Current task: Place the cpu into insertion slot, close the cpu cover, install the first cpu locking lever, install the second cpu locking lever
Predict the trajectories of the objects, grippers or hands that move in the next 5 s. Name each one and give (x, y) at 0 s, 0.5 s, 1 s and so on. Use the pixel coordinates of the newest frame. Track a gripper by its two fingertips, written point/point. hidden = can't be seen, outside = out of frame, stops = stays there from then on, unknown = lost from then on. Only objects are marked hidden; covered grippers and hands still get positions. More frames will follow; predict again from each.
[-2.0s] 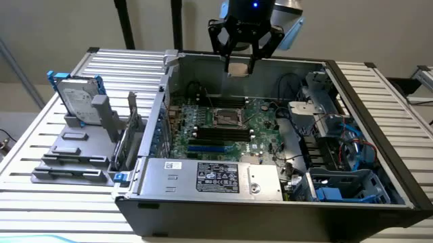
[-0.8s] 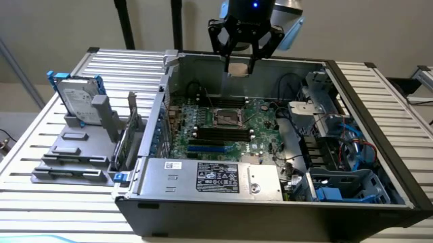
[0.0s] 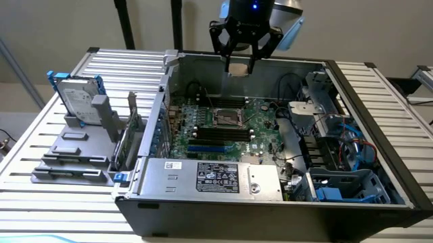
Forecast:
gripper: (248, 71)/(228, 70) (247, 72)/(228, 70) (247, 74)/(228, 72) (246, 76)/(227, 74) (245, 79)/(227, 77) (245, 80)/(226, 78) stops

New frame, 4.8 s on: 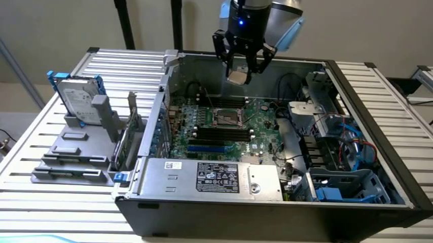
gripper: (246, 82)/(229, 76) (246, 83)/(230, 76) (246, 83)/(231, 76) (246, 84)/(232, 76) (246, 85)/(233, 76) (246, 85)/(234, 76) (246, 86)/(235, 76) (246, 86)/(236, 76) stops

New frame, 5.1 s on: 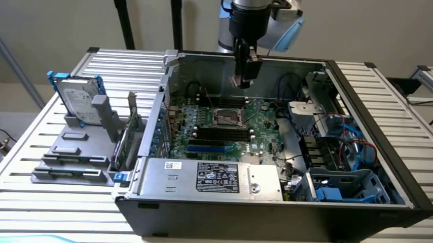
square silver CPU: (241, 80) (242, 81) (240, 83) (234, 85) (232, 88) (231, 91) (230, 94) (230, 97) (231, 99) (231, 101) (231, 103)
gripper: (244, 87)/(239, 76) (243, 88)/(240, 77) (241, 90)/(239, 78) (234, 92)/(232, 81) (232, 95)/(230, 84) (231, 98)/(230, 87) (230, 101)/(229, 89) (230, 103)/(229, 92) (231, 105)/(229, 94) (232, 108)/(231, 97) (232, 111)/(231, 99)

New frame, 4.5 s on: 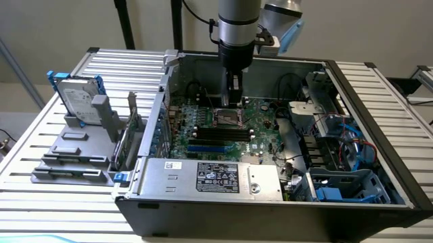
square silver CPU: (231, 101) (231, 103) (231, 105) (231, 107) (231, 109) (230, 110) (230, 111) stops
gripper: (232, 108)/(231, 97) (232, 111)/(231, 99) (232, 112)/(231, 100) (232, 115)/(231, 102) (231, 117)/(230, 105) (231, 119)/(230, 106) (230, 120)/(229, 108) (229, 122)/(228, 110) stops

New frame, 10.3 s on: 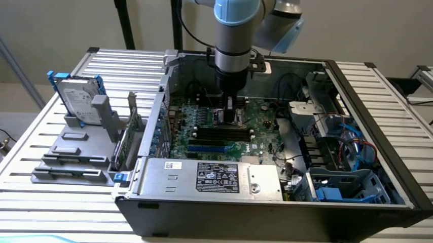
gripper: (227, 126)/(227, 110) (227, 123)/(226, 108) (221, 118)/(221, 109) (214, 113)/(214, 110) (211, 111)/(211, 111) (211, 111)/(211, 111) (211, 111)/(211, 111) (211, 111)/(211, 111) (216, 111)/(216, 111) (224, 110)/(224, 110) (232, 107)/(232, 107)

